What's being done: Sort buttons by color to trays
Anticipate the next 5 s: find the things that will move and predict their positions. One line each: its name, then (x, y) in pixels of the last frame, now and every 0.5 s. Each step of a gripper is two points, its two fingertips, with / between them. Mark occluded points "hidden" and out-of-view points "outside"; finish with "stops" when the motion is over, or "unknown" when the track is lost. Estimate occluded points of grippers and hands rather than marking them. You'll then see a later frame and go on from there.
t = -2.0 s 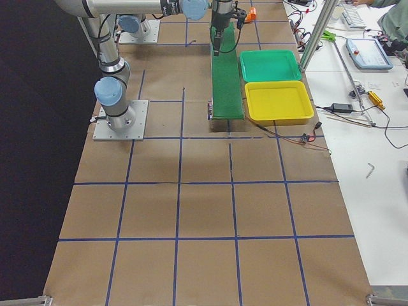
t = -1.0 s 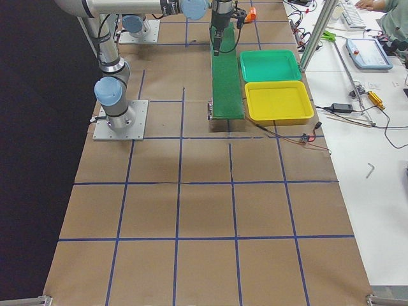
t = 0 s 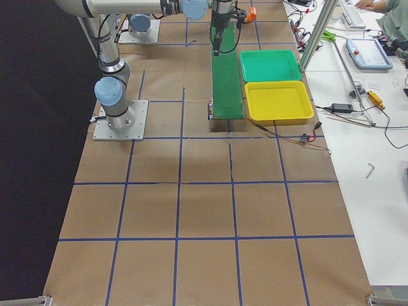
orange cylinder: (248, 17) (248, 17) (248, 17) (248, 16) (248, 13) (247, 10) hidden hidden (225, 34) (224, 37) (224, 43)
robot's left gripper: outside/(245, 0) (238, 9)/(242, 15) (239, 17)/(243, 23) (241, 20)/(244, 24) (243, 17)/(245, 21) (235, 10)/(239, 13) (229, 20)/(235, 21) (224, 31)/(231, 32) (219, 35)/(227, 36) (218, 34)/(232, 35) (225, 21)/(238, 23)

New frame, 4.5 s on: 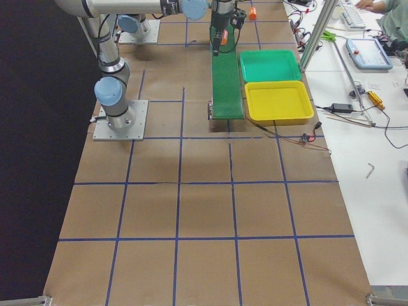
orange cylinder: (224, 38) (224, 43) (223, 49) (223, 55) (224, 60) (224, 65) (225, 71) (225, 77) (225, 84) (226, 90) (226, 97)
robot's left gripper: (219, 33)/(232, 34) (225, 20)/(238, 22) (227, 10)/(236, 14) (228, 4)/(233, 10) outside/(226, 5) outside/(220, 1) outside/(217, 4) (214, 4)/(215, 8) (215, 6)/(215, 8) (216, 1)/(218, 3) (222, 2)/(225, 4)
robot's right gripper: (219, 44)/(216, 56) (217, 41)/(214, 53) (213, 42)/(216, 55) (207, 50)/(220, 61) (210, 57)/(228, 61) (212, 59)/(231, 59) stops

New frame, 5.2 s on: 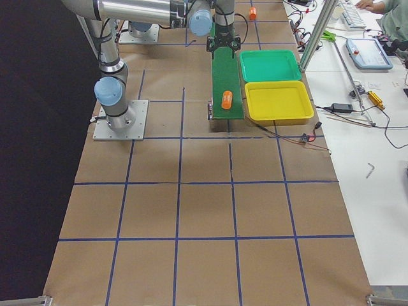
orange cylinder: (226, 99) (226, 115) (226, 131) (222, 139) (217, 141) (214, 142) stops
green push button: hidden hidden hidden hidden hidden hidden hidden (223, 55) (223, 58) (224, 63) (224, 69)
robot's left gripper: (224, 6)/(227, 8) (225, 18)/(230, 19) (222, 26)/(228, 27) (218, 30)/(224, 31) (216, 25)/(229, 29) (219, 13)/(228, 21) (221, 4)/(225, 12) (222, 3)/(225, 11) (221, 7)/(225, 15) (221, 11)/(224, 18) (220, 12)/(223, 18)
robot's right gripper: (213, 58)/(232, 58) (214, 58)/(232, 58) (213, 58)/(232, 58) (212, 59)/(231, 59) (212, 58)/(230, 58) (212, 58)/(230, 58) (214, 61)/(231, 61) (215, 62)/(232, 63) (217, 60)/(233, 60) (217, 61)/(232, 62) (215, 65)/(231, 66)

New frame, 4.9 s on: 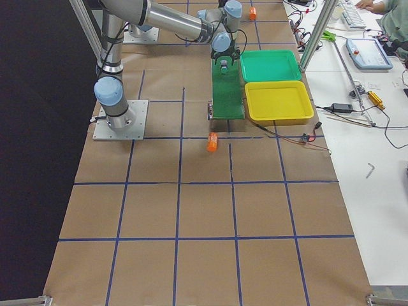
green push button: (224, 67) (224, 73) (224, 80) (229, 79) (234, 78) (245, 75) (250, 74) (255, 72) stops
yellow push button: hidden hidden (221, 8) hidden hidden hidden hidden (224, 46) (224, 49) (224, 53) (225, 59)
robot's left gripper: (220, 12)/(223, 18) (220, 14)/(222, 17) (222, 10)/(224, 13) (223, 12)/(227, 14) (221, 25)/(226, 27) (220, 34)/(226, 36) (218, 31)/(229, 34) (221, 19)/(233, 23) (222, 8)/(231, 13) (221, 3)/(224, 9) (223, 3)/(221, 8)
robot's right gripper: (216, 64)/(231, 65) (216, 69)/(231, 69) (217, 77)/(232, 79) (215, 86)/(226, 88) (222, 88)/(228, 88) (242, 78)/(249, 78) (258, 72)/(264, 71) (255, 69)/(260, 69) (248, 61)/(263, 61) (234, 56)/(250, 57) (220, 59)/(236, 61)

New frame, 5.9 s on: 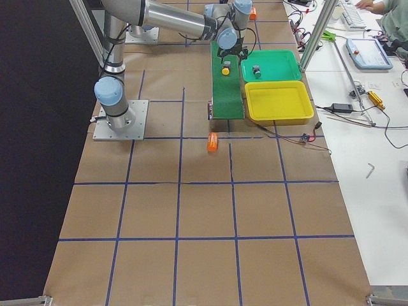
yellow push button: (226, 69) (226, 72) (227, 77) (227, 84) (241, 85) (257, 84) (259, 90) (261, 95) (263, 99) stops
green push button: hidden (221, 6) (222, 4) (225, 6) hidden hidden hidden hidden hidden hidden (224, 55)
robot's left gripper: (224, 11)/(222, 14) (223, 7)/(223, 9) (224, 4)/(226, 6) (229, 13)/(232, 14) (228, 25)/(233, 26) (227, 31)/(232, 32) (223, 33)/(228, 34) (219, 29)/(230, 32) (220, 21)/(232, 25) (222, 11)/(231, 17) (221, 2)/(228, 8)
robot's right gripper: (222, 63)/(238, 65) (218, 72)/(234, 74) (219, 80)/(234, 82) (225, 88)/(231, 88) (234, 87)/(240, 87) (259, 87)/(265, 86) (262, 95)/(268, 94) (257, 85)/(274, 85) (240, 65)/(258, 67) (221, 62)/(238, 64) (219, 59)/(236, 61)

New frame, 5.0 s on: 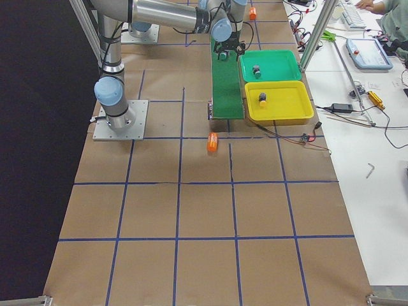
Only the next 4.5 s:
green push button: (224, 55) (225, 60) (225, 65) (226, 71) (228, 76) (229, 82) (239, 79) (260, 70) (268, 68) (267, 71)
yellow push button: hidden hidden hidden hidden hidden (231, 13) (231, 13) (233, 11) (231, 16) (225, 24)
robot's left gripper: (221, 2)/(228, 8) outside/(226, 5) outside/(230, 3) (230, 1)/(226, 6) (233, 6)/(224, 9) (236, 10)/(226, 11) (234, 12)/(229, 13) (236, 9)/(230, 9) (238, 15)/(232, 15) (229, 22)/(223, 22)
robot's right gripper: (219, 59)/(235, 61) (216, 59)/(232, 60) (216, 59)/(231, 61) (219, 69)/(234, 70) (218, 79)/(233, 80) (225, 86)/(231, 86) (234, 84)/(240, 83) (258, 73)/(264, 72) (270, 69)/(276, 68) (265, 66)/(271, 65)

